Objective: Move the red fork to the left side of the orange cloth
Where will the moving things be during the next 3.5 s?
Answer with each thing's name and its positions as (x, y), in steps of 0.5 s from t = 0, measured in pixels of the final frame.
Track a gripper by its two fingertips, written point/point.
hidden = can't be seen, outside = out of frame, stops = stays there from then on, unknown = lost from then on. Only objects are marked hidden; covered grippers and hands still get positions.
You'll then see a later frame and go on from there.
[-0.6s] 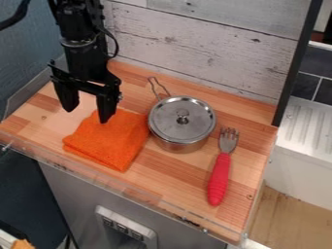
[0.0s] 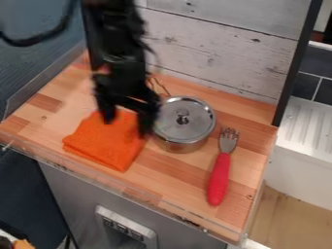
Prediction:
red-handled fork: (222, 166) (222, 166) (222, 166) (225, 163) (214, 141) (168, 102) (101, 103) (65, 104)
black robot gripper: (108, 122)/(144, 136) (147, 149)/(184, 164) (186, 176)/(224, 193) (206, 183)/(237, 198) (198, 160)/(221, 171) (154, 120)/(176, 128) (82, 118)/(102, 127) (42, 117)/(59, 125)

